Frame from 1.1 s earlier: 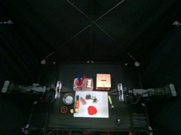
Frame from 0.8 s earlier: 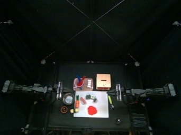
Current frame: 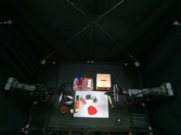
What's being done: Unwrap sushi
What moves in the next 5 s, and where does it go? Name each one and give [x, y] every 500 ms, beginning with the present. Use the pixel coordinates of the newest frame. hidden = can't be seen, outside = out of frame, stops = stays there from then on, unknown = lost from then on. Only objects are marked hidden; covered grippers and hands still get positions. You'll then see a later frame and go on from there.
yellow egg sushi piece: [74, 111] [74, 111] [74, 111] [74, 111] [74, 111] [74, 111] [74, 111] [74, 110] [77, 106] [85, 99] [91, 94]
robot's left gripper: [71, 98] [71, 98] [73, 104] [73, 109] [74, 110] [74, 111] [75, 111] [75, 111] [78, 106] [86, 98] [92, 94]
robot's right gripper: [107, 94] [107, 94] [107, 93] [107, 94] [106, 94] [106, 94] [106, 94] [106, 94] [106, 92] [104, 93] [102, 92]

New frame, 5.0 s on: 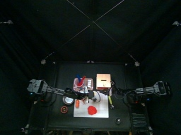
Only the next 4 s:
yellow egg sushi piece: [91, 94] [94, 93] hidden hidden hidden [96, 93] [96, 92] [96, 92] [98, 93]
robot's left gripper: [92, 95] [94, 93] [95, 92] [95, 92] [95, 92] [95, 91] [95, 92] [93, 91] [90, 91]

